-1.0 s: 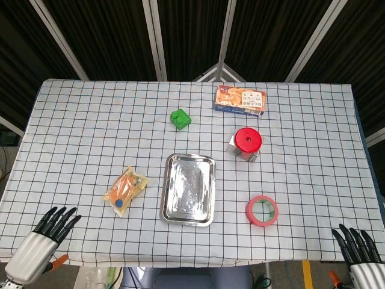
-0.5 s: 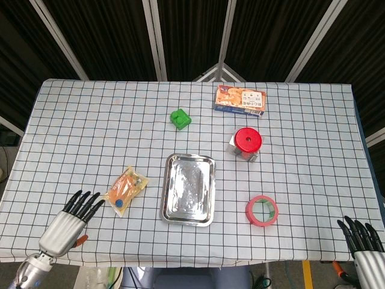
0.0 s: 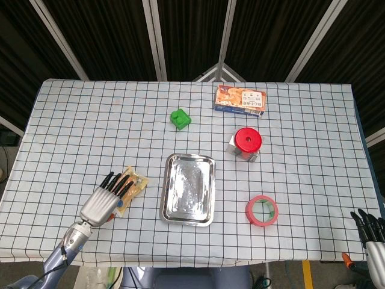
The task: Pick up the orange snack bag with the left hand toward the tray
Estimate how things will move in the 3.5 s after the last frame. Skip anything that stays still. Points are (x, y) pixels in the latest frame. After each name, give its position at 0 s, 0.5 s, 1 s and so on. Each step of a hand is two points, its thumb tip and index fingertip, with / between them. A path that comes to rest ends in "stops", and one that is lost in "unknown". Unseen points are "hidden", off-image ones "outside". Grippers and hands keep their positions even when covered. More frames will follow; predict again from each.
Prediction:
orange snack bag: (126, 191) (126, 190) (125, 188) (128, 185) (155, 181) (189, 182) stops
left robot hand: (114, 215)/(133, 182) (119, 208)/(138, 177) (123, 200)/(137, 176) (127, 196)/(138, 176) (150, 194)/(164, 173) (181, 200)/(200, 170) (152, 216)/(170, 180) (63, 237)/(69, 196)
right robot hand: (343, 253)/(351, 212) (348, 252)/(358, 210) (348, 251)/(359, 210) (349, 251)/(359, 210) (351, 250)/(362, 209) (356, 248)/(369, 208) (349, 254)/(360, 212) (342, 262)/(351, 220)

